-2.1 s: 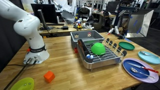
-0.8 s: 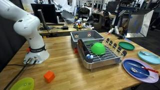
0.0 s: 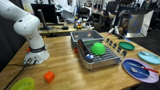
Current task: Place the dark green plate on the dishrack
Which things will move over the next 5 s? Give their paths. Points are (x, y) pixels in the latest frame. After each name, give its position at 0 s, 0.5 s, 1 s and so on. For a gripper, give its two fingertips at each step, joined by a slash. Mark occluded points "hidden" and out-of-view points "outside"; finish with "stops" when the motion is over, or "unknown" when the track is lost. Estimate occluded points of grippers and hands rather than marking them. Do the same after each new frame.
black robot gripper: outside outside outside (131, 42)/(134, 41) (127, 44)/(131, 43) (124, 46)/(128, 45) (122, 47)/(126, 46) (121, 48)/(125, 47) (122, 48)/(125, 48) (122, 47)/(123, 47) (122, 46)/(123, 46)

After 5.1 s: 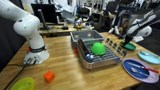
dark green plate: (128, 46) (125, 44) (123, 40) (122, 36) (120, 32) (120, 32) (118, 32) (114, 31) (112, 29) stops
black robot gripper: (122, 46)/(123, 46) (121, 43)/(122, 43) (120, 39)/(120, 38) (119, 34)/(119, 33) (118, 29)/(119, 29) (118, 30)/(119, 29) (116, 29)/(117, 28) (112, 26)/(113, 26) (111, 22)/(112, 22) stops

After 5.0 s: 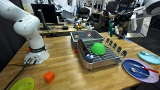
dark green plate: (111, 29) (106, 27) (102, 29) (99, 31) (98, 31) (97, 30) (98, 31) (99, 32) (99, 32) (100, 32) (104, 33)
black robot gripper: (110, 22)/(111, 22) (106, 18)/(107, 18) (103, 20)/(105, 20) (102, 23)/(103, 23) (101, 22)/(102, 23) (101, 22)/(102, 22) (102, 23)/(103, 24) (103, 24)/(104, 25) (103, 24)/(104, 25) (104, 25)/(105, 25) (108, 25)/(109, 26)

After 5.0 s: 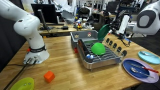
dark green plate: (104, 33) (102, 35) (102, 35) (104, 36) (107, 37) (107, 38) (108, 39) (110, 42) (108, 45) (107, 47) (107, 45)
black robot gripper: (108, 25)/(109, 26) (107, 27)/(108, 28) (108, 27)/(109, 28) (110, 28)/(111, 29) (113, 29)/(114, 30) (113, 30)/(114, 30) (114, 31)/(115, 31) (117, 35)/(118, 35) (114, 39)/(115, 40) stops

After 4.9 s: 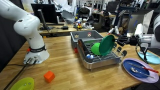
dark green plate: (107, 45) (107, 46) (108, 46) (108, 46) (108, 46) (108, 46) (108, 46) (108, 46) (110, 46) (111, 46) (108, 47)
black robot gripper: (114, 40)/(114, 40) (114, 40)/(115, 41) (114, 41)/(115, 41) (114, 41)/(115, 42) (114, 41)/(115, 42) (114, 41)/(114, 41) (114, 41)/(114, 41) (114, 41)/(114, 41) (116, 41)/(117, 41) (118, 41)/(118, 42) (115, 41)/(116, 42)

